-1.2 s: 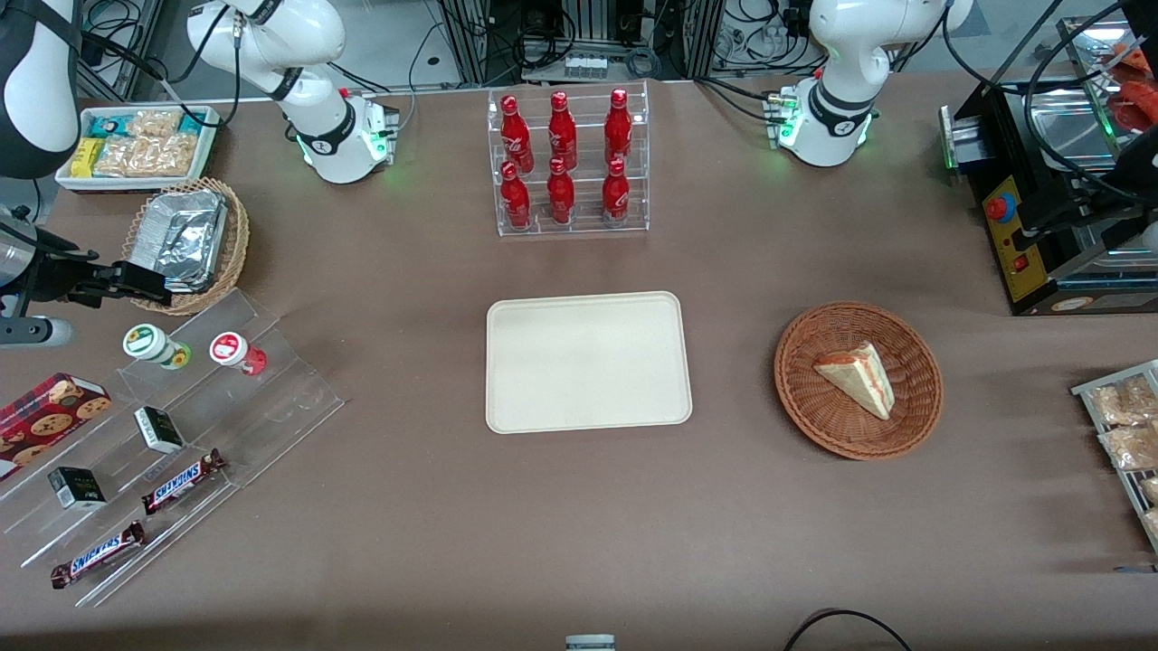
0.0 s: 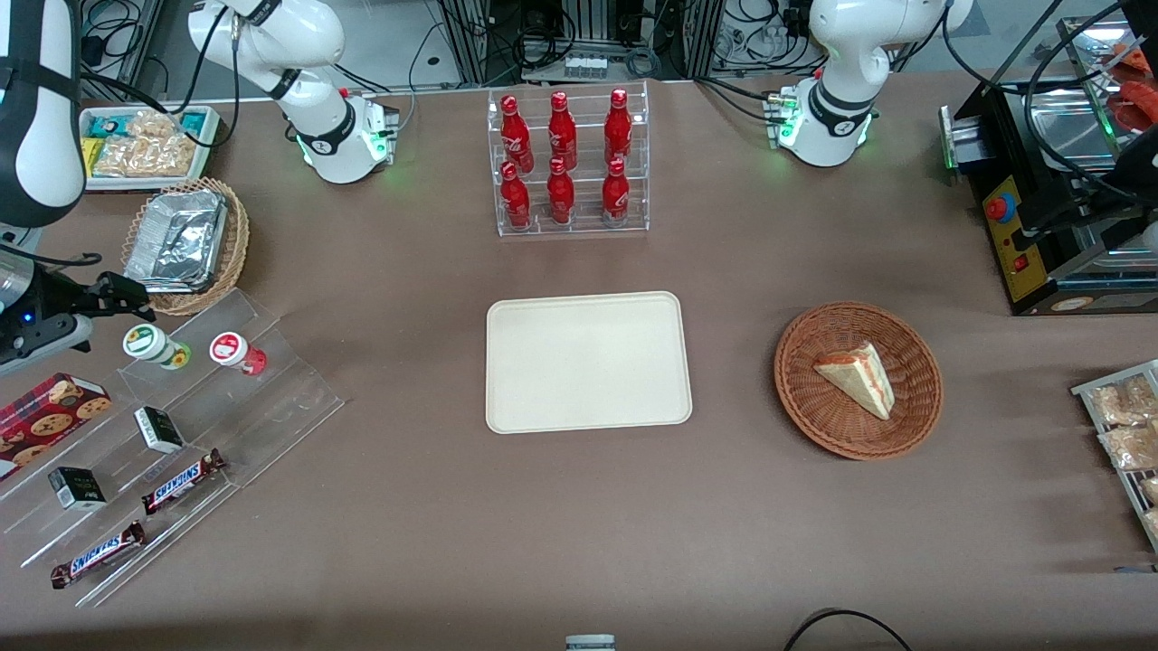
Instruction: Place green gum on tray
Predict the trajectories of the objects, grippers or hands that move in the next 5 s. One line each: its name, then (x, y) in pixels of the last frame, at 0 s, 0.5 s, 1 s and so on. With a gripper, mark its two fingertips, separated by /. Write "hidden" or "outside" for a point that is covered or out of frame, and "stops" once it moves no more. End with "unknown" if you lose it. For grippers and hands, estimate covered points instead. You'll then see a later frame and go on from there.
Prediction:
green gum canister with white lid: (156, 345) (156, 345) (156, 345) (156, 345) (159, 347) (168, 351) (270, 351) (346, 344) hidden hidden hidden
gripper: (92, 345)/(152, 318) (94, 359)/(145, 321) (112, 358)/(161, 321) (129, 360)/(175, 326) (140, 357)/(169, 334) (141, 360)/(172, 337) (247, 359)/(280, 340) (380, 340)/(413, 329) (488, 339)/(520, 334) (543, 344)/(574, 343) (559, 351)/(588, 352)

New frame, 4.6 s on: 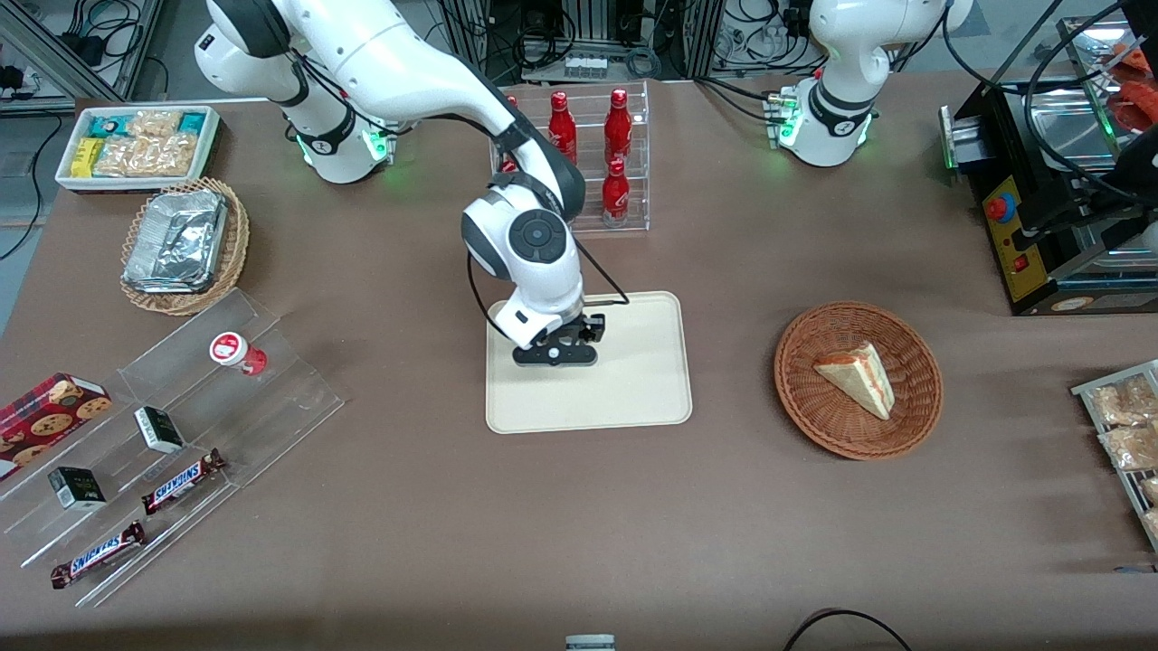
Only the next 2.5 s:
gripper: (552, 346)/(582, 345) (560, 352)/(589, 353) (553, 357)/(601, 356) (549, 361)/(598, 357) (494, 361)/(546, 354) (390, 394)/(446, 383)

